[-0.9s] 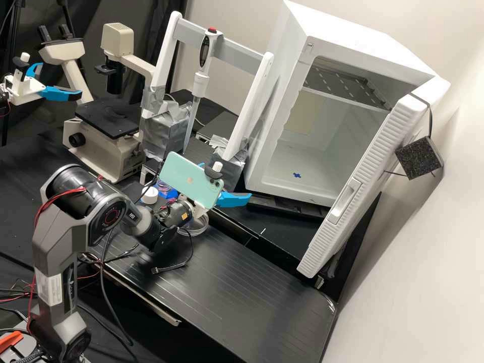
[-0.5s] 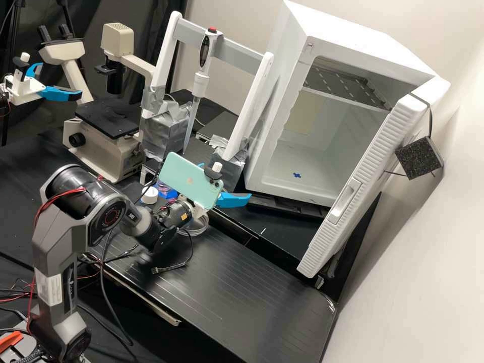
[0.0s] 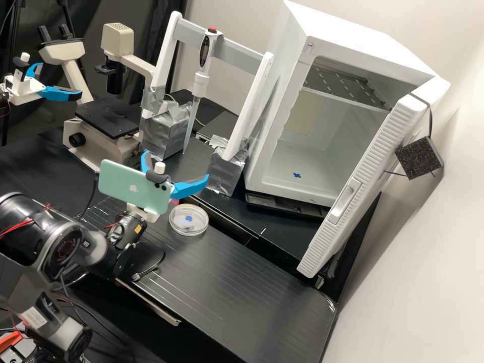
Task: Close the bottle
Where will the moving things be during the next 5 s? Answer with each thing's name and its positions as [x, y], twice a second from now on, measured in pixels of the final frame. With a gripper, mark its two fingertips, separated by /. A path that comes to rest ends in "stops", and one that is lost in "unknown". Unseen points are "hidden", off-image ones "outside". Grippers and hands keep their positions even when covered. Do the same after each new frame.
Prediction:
white bottle cap: hidden hidden [150, 195] [150, 195] [150, 195] [151, 194] [152, 194] [155, 187] [159, 176] [163, 165] [164, 176]
robot's right gripper: [209, 180]/[148, 154] [181, 188]/[118, 173] [162, 186]/[151, 183] [160, 185]/[148, 182] [164, 188]/[152, 185] [163, 189]/[152, 185] [163, 188]/[152, 185] [164, 186]/[152, 183] [167, 163]/[155, 159] [175, 159]/[163, 155] [174, 170]/[164, 166]

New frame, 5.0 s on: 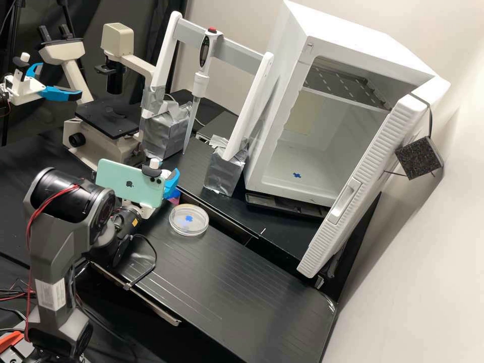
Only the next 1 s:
robot's right gripper: [174, 170]/[164, 166] [196, 183]/[138, 163] [194, 180]/[134, 160]

